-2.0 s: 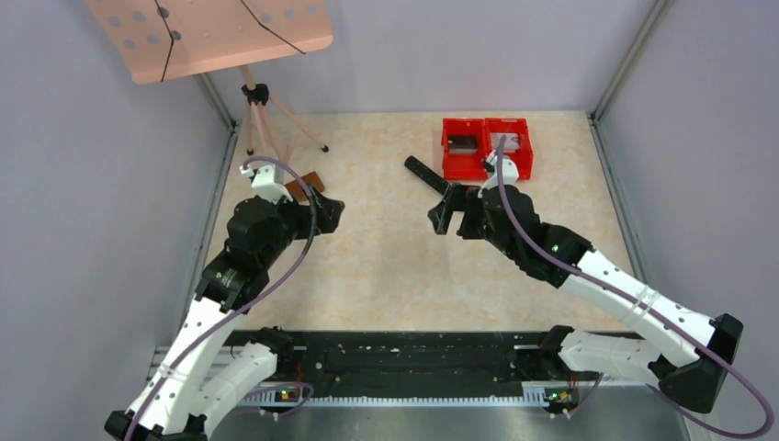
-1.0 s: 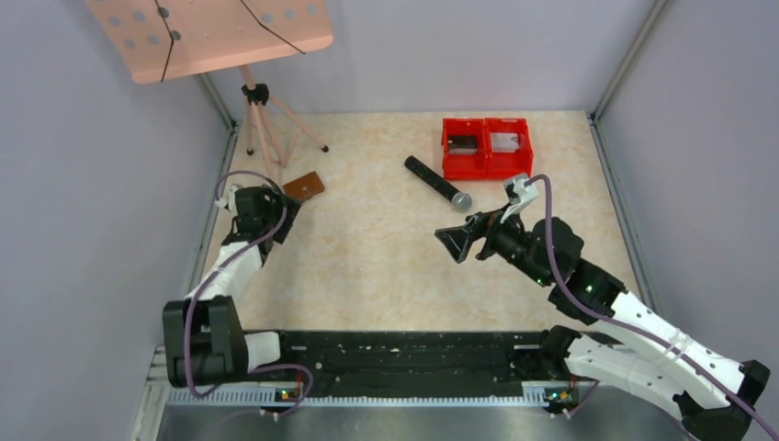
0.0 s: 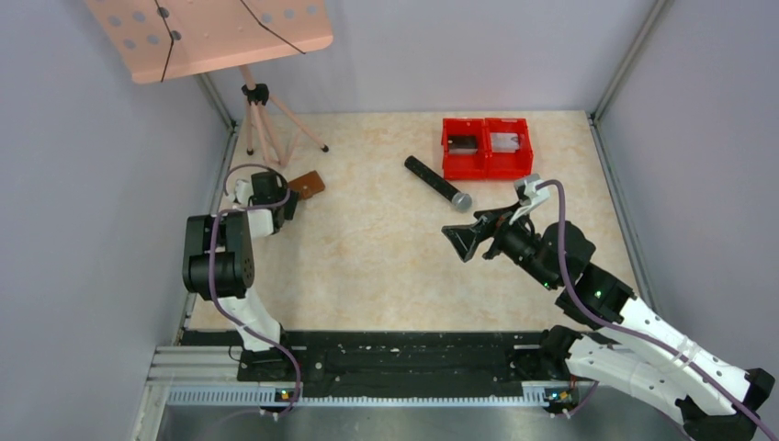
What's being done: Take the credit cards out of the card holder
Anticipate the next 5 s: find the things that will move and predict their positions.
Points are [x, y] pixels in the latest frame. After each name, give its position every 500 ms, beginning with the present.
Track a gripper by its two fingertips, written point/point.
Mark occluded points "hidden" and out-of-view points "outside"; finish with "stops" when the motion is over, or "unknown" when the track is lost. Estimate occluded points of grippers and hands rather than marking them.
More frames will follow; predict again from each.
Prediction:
brown leather card holder: [304, 186] [309, 186] [367, 233] [381, 252] [382, 253] [390, 256] [394, 258] [395, 259] [399, 261] [402, 264] [405, 266]
robot's left gripper: [294, 204]/[297, 195] [299, 202]/[299, 202] [351, 245]/[351, 245] [361, 268]/[369, 258] [354, 234]/[369, 225] [368, 254]/[380, 249] [386, 290]/[396, 285] [365, 241]/[378, 235] [383, 268]/[393, 264] [379, 268]/[389, 263] [337, 252]/[348, 245]
robot's right gripper: [444, 225]/[473, 212] [447, 223]/[476, 212] [455, 222]/[484, 214] [444, 235]/[474, 232] [443, 244]/[472, 243] [441, 250]/[467, 251] [436, 265]/[455, 267] [432, 265]/[450, 268] [434, 265]/[452, 267] [426, 263]/[440, 264] [405, 262]/[419, 261]

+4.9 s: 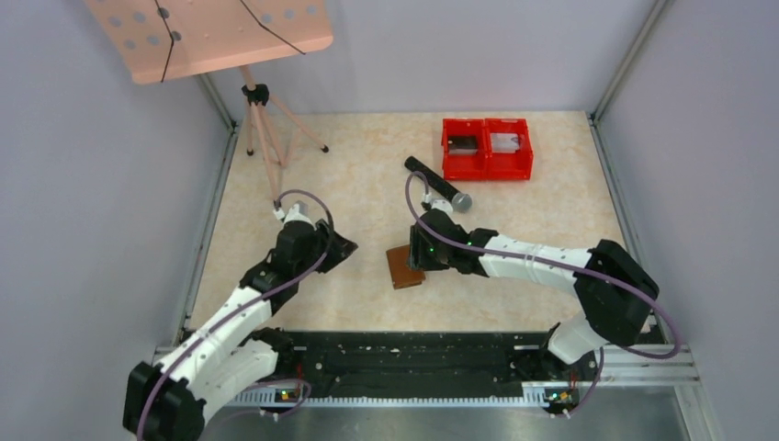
brown leather card holder: [405, 266] [405, 266] [405, 266] [407, 280] [408, 279] [406, 279] [403, 278] [401, 278] [403, 280] [395, 284] [402, 283]
robot's left gripper: [345, 252]/[355, 245] [333, 258]/[344, 251] [354, 269]/[364, 262] [379, 273]/[387, 267] [391, 279]/[397, 274] [385, 275]/[394, 270] [373, 262]/[385, 257] [367, 266]/[380, 260] [369, 258]/[381, 253] [371, 260]/[382, 256] [382, 265]/[389, 261]
robot's right gripper: [408, 262]/[422, 261] [408, 265]/[416, 264] [413, 266]/[413, 266] [415, 279]/[415, 279] [414, 276]/[414, 276] [419, 270]/[419, 270] [412, 268]/[412, 268] [411, 271]/[411, 271] [406, 267]/[406, 267] [421, 269]/[421, 269] [445, 284]/[445, 284]

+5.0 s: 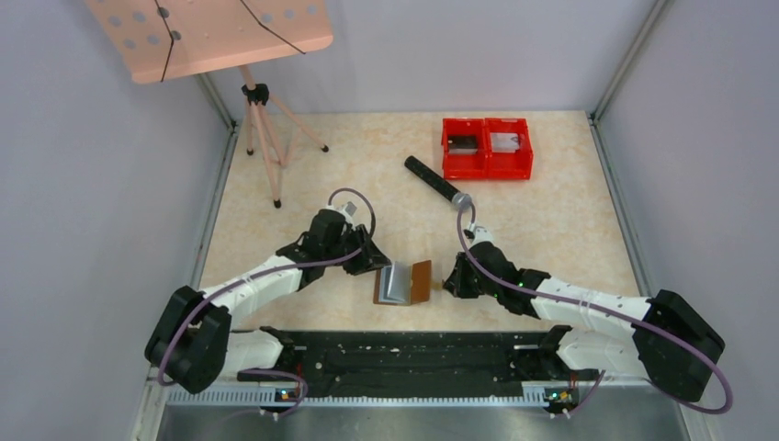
robot's left gripper: [382, 265]/[389, 262] [386, 271]/[388, 271] [409, 276]/[410, 275] [417, 280]/[419, 279] [416, 279]/[418, 278] [397, 274]/[401, 273] [392, 277]/[394, 276] [386, 284]/[388, 283] stops
robot's right gripper: [445, 284]/[445, 284] [445, 284]/[445, 284] [442, 281]/[446, 281] [425, 267]/[426, 267] [419, 283]/[419, 283] [435, 293]/[435, 293] stops

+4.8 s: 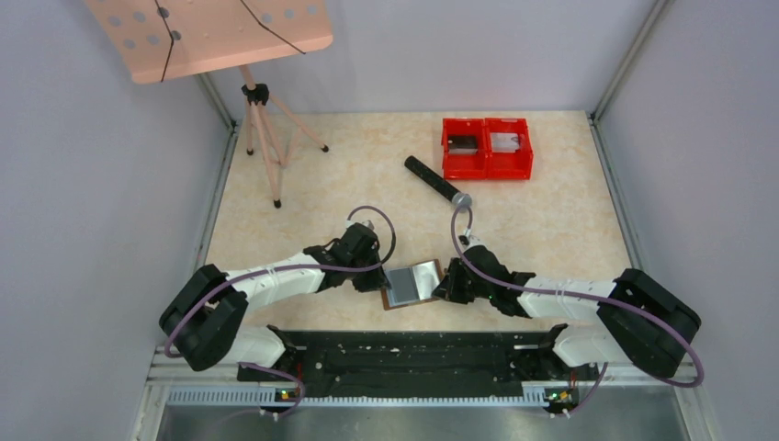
robot's left gripper: [388, 286]/[390, 286] [394, 282]/[395, 282] [400, 279]/[401, 279] [407, 276]/[407, 276] [405, 276]/[405, 276] [399, 277]/[404, 276] [401, 275]/[408, 272] [410, 273]/[410, 273] [411, 274]/[411, 274] [398, 276]/[399, 276] [398, 277]/[400, 277]
robot's right gripper: [433, 293]/[433, 293] [426, 289]/[434, 290] [406, 286]/[427, 285] [407, 285]/[425, 284] [411, 284]/[427, 283] [412, 283]/[424, 283] [412, 284]/[423, 284] [412, 285]/[426, 285] [416, 284]/[431, 284] stops

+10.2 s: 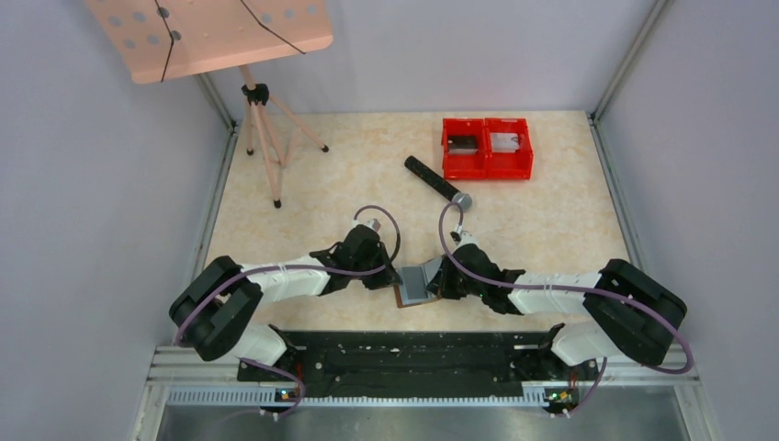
robot's left gripper: [401, 281]/[402, 281] [402, 282]/[403, 282] [404, 281]/[405, 281] [406, 277]/[408, 277] [408, 276]/[409, 276] [420, 272]/[421, 272] [420, 274]/[421, 274] [419, 278]/[420, 278] [418, 280]/[419, 280] [416, 282]/[417, 282] [409, 281]/[415, 280]
robot's right gripper: [427, 287]/[427, 287] [424, 287]/[428, 287] [416, 286]/[428, 287] [411, 286]/[428, 287] [408, 286]/[428, 287] [410, 286]/[427, 286] [412, 286]/[430, 286] [419, 286]/[432, 287] [420, 286]/[433, 287] stops

